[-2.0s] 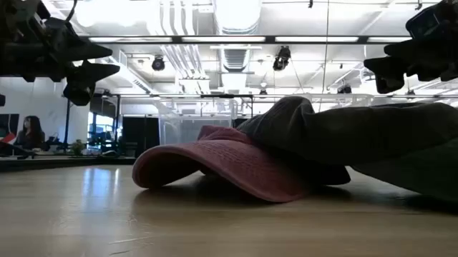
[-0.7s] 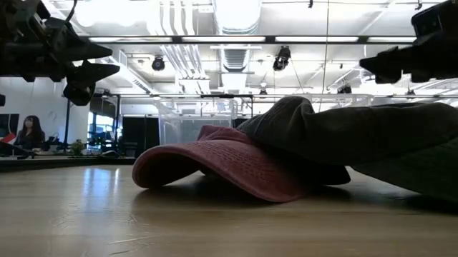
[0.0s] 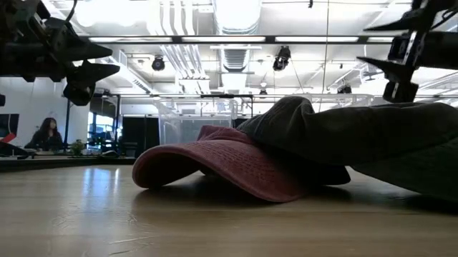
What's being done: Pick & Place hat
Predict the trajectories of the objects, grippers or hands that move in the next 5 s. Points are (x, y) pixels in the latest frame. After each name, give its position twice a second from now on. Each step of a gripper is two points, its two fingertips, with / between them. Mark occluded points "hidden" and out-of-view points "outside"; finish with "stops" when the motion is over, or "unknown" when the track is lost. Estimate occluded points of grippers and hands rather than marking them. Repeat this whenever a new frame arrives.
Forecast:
faded red baseball cap: (235, 164) (235, 164) (235, 164) (235, 164) (235, 164) (235, 164) (233, 164) (226, 162) (218, 161) stops
dark green baseball cap: (364, 145) (364, 145) (364, 145) (364, 145) (364, 145) (364, 145) (362, 145) (353, 146) (344, 147) stops
dark grey baseball cap: hidden hidden hidden hidden hidden hidden (430, 118) (389, 98) (348, 79) (329, 94) (323, 131)
robot's right gripper: (361, 35)/(355, 58) (366, 1)/(357, 25) (445, 48)/(437, 77) outside/(445, 73) outside outside outside outside (354, 41)/(354, 41) (338, 103)/(339, 103) (317, 78)/(326, 78)

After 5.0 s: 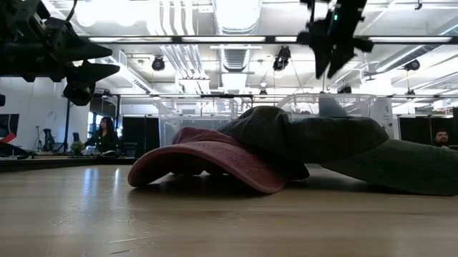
faded red baseball cap: (215, 160) (215, 160) (215, 160) (215, 160) (199, 160) (175, 158) (158, 158) (141, 158) (128, 158) stops
dark green baseball cap: (341, 148) (341, 148) (341, 148) (341, 148) (318, 145) (288, 145) (267, 130) (246, 114) (236, 101) (272, 97) (308, 92)
robot's right gripper: (317, 78)/(326, 78) (338, 44)/(346, 57) (421, 98)/(440, 108) outside (410, 154)/(440, 174) (362, 150)/(382, 172) (332, 133)/(346, 154) (309, 126)/(309, 127) (304, 31)/(304, 31) outside (356, 19)/(356, 19)

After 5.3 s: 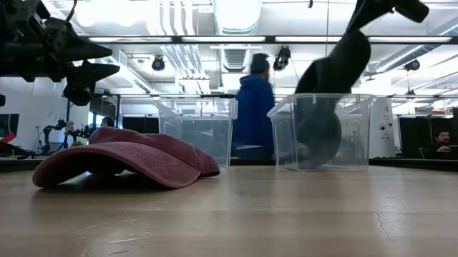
faded red baseball cap: (126, 158) (126, 158) (126, 158) (126, 158) (126, 158) (126, 158) (116, 158) (107, 158) (117, 157) (116, 158) (112, 155)
dark green baseball cap: (330, 89) (321, 111) (312, 129) (307, 128) (302, 128) stops
robot's left gripper: (116, 70)/(110, 57) (116, 70)/(110, 57) (116, 70)/(110, 57) (116, 52)/(110, 33) (120, 72)/(120, 54) (126, 93)/(126, 83) (127, 122)/(120, 118) (97, 145)/(96, 137) (121, 129)/(125, 116) (103, 110)/(90, 109) (73, 145)/(57, 141)
robot's right gripper: (348, 32)/(348, 32) (319, 81)/(319, 81) (303, 103)/(309, 105) (277, 37)/(287, 45) (256, 17)/(264, 31) (233, 44)/(245, 60) (212, 57)/(227, 75) (197, 77)/(215, 100) (289, 115)/(311, 133) (192, 75)/(220, 112) (108, 137)/(133, 172)

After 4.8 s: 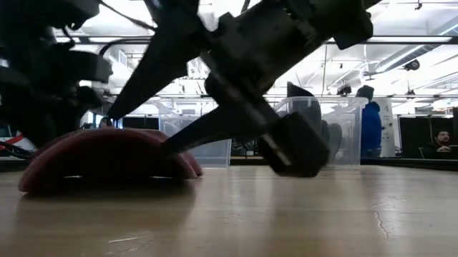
faded red baseball cap: (110, 158) (114, 149) (165, 128) (223, 20) (211, 60) (200, 101) (190, 133) stops
robot's left gripper: (80, 143)/(65, 144) (86, 130)/(69, 120) (130, 29)/(117, 3) outside outside outside outside (93, 24)/(90, 10) (90, 19)/(83, 2) outside outside
robot's right gripper: (120, 117)/(148, 154) (147, 126)/(170, 153) (184, 98)/(184, 99) outside (226, 63)/(226, 63) (212, 51)/(222, 58) outside outside/(336, 11) (335, 6)/(335, 20) (339, 51)/(339, 61) (344, 82)/(345, 89)

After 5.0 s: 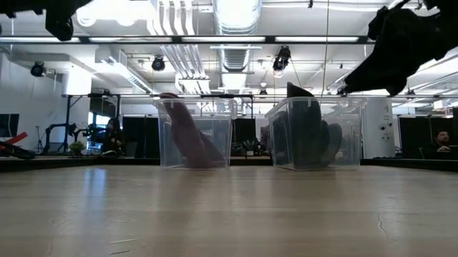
robot's left gripper: outside (115, 49)/(112, 40) (116, 65)/(111, 56) (114, 65)/(106, 56) stops
robot's right gripper: (344, 82)/(345, 89) (355, 111)/(355, 115) (364, 130)/(363, 132) (363, 130)/(363, 132) (363, 130)/(363, 132) (361, 122)/(361, 125) (372, 49)/(362, 56) (374, 61)/(363, 68) (371, 58)/(361, 64) stops

